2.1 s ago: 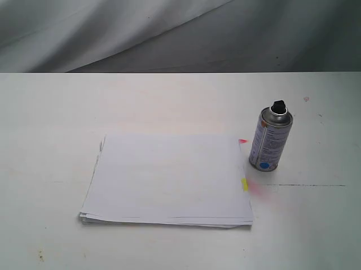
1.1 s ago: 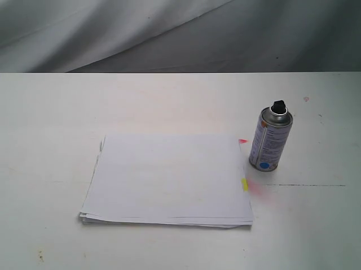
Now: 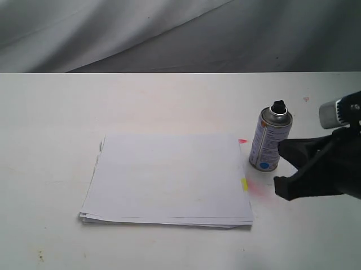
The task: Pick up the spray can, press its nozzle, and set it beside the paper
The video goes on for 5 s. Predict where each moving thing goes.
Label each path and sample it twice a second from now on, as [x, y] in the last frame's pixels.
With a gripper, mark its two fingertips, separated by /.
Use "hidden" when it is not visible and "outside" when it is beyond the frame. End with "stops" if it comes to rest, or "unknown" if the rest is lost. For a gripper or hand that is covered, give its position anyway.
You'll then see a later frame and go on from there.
robot's right gripper: [283, 148]/[283, 148] [289, 140]/[289, 140] [283, 153]/[283, 153] [281, 153]/[286, 152] [260, 164]/[305, 152] [260, 160]/[306, 147] [248, 163]/[291, 150] [251, 148]/[294, 138] [242, 147]/[281, 137] [246, 147]/[285, 138] [249, 142]/[277, 136]

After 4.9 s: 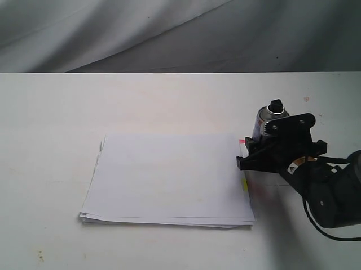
spray can: [269, 136] [267, 134] [268, 92] [256, 68] [246, 74] [236, 100] [234, 106] stops
robot's right gripper: [249, 142]/[278, 136] [248, 142]/[276, 136] [245, 109]/[275, 98] [245, 84]/[274, 59] [222, 87]/[245, 53] [223, 130]/[240, 102] [225, 130]/[237, 100] [227, 130]/[238, 99] [233, 128]/[243, 96] stops

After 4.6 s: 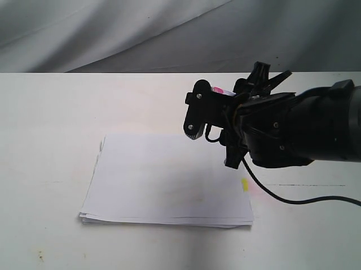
robot's left gripper: outside outside outside [93, 65]/[93, 65] [135, 81]/[135, 81] [144, 113]/[144, 113] [166, 109]/[166, 109] [176, 105]/[176, 105] [179, 96]/[179, 96] [179, 96]/[179, 96] [186, 101]/[186, 101]

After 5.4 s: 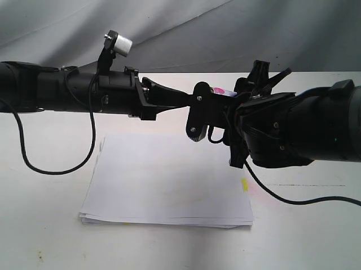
spray can: [236, 106] [239, 107] [242, 108] [243, 109] [243, 109] [240, 109] [237, 104] [252, 68] [317, 19] [348, 53] [317, 65]
robot's left gripper: [187, 99]/[187, 99] [197, 100]/[197, 100] [197, 99]/[197, 99] [198, 99]/[198, 99] [198, 98]/[198, 98] [188, 97]/[188, 97] [175, 101]/[175, 101] [144, 75]/[144, 75] [108, 64]/[108, 64] [108, 75]/[108, 75] [108, 84]/[108, 84]
robot's right gripper: [237, 127]/[245, 95] [243, 130]/[251, 97] [243, 130]/[251, 97] [243, 130]/[251, 97] [243, 130]/[251, 97] [240, 130]/[247, 97] [239, 130]/[247, 98] [226, 85]/[253, 53] [294, 8]/outside [317, 62]/outside [284, 82]/[330, 65]

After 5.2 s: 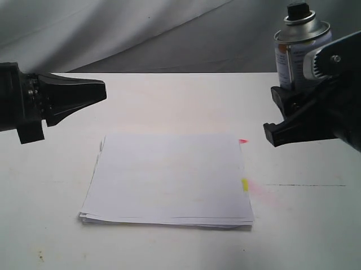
spray can: [305, 70] [305, 69] [305, 69] [320, 28] [316, 42] [293, 98] [276, 126] [272, 130] [268, 135] [269, 139] [272, 142]
robot's left gripper: [107, 89]/[107, 89] [106, 148]/[106, 148] [105, 153]/[105, 153] stops
robot's right gripper: [275, 92]/[319, 74] [275, 92]/[319, 74] [275, 92]/[319, 74] [291, 52]/[338, 32] [275, 57]/[315, 37] [262, 112]/[295, 99] [256, 142]/[284, 134] [253, 140]/[282, 131] [249, 145]/[276, 135] [248, 145]/[275, 135] [244, 142]/[278, 129]

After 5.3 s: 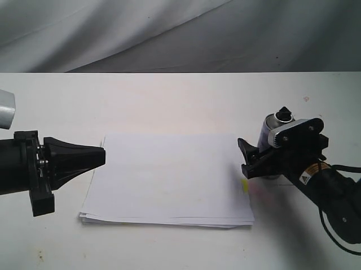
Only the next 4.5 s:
robot's left gripper: [105, 155]/[105, 155] [105, 155]/[105, 155] [105, 155]/[105, 155] [105, 155]/[105, 155] [49, 104]/[49, 104] outside stops
robot's right gripper: [242, 142]/[278, 129] [254, 113]/[297, 97] outside outside outside outside outside outside outside outside

